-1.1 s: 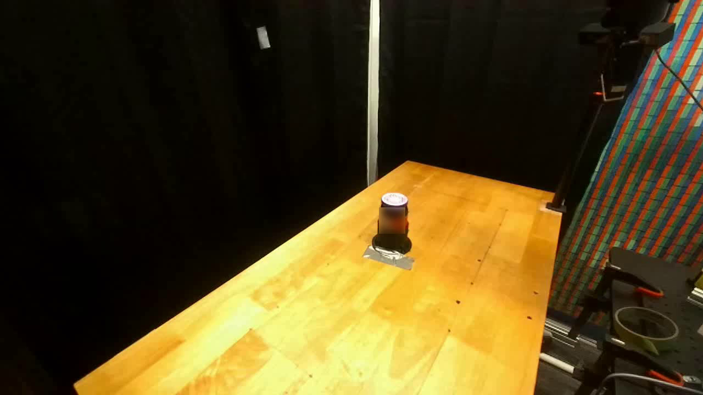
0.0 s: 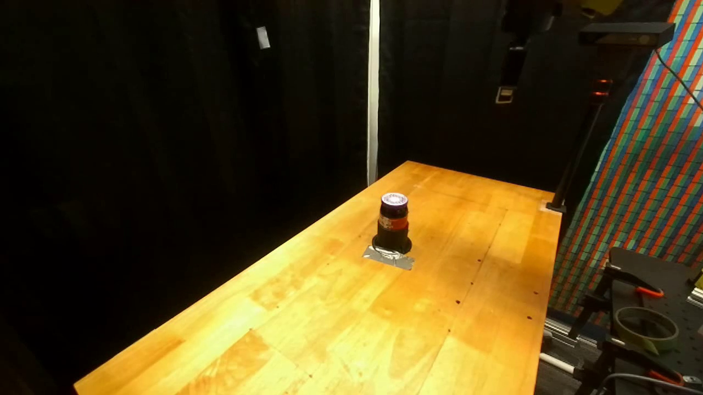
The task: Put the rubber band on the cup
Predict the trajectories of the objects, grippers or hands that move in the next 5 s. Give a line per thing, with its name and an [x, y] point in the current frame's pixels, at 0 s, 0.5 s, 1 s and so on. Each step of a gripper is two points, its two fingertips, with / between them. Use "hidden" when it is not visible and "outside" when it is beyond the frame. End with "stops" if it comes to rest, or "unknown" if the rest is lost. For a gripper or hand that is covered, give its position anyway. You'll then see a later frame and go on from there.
rubber band: [504, 97] [421, 140] [394, 171] [385, 195] [391, 201] [398, 204] [402, 209] [400, 211] [397, 209] stops
gripper: [508, 85]/[504, 104] [423, 133]/[408, 144] [394, 174]/[378, 185] [394, 190]/[378, 202] [398, 196]/[382, 209] [406, 199]/[391, 212] [422, 205]/[407, 219] [418, 214]/[411, 221] [414, 209]/[414, 210] [414, 194]/[413, 195] [411, 198]/[410, 199]

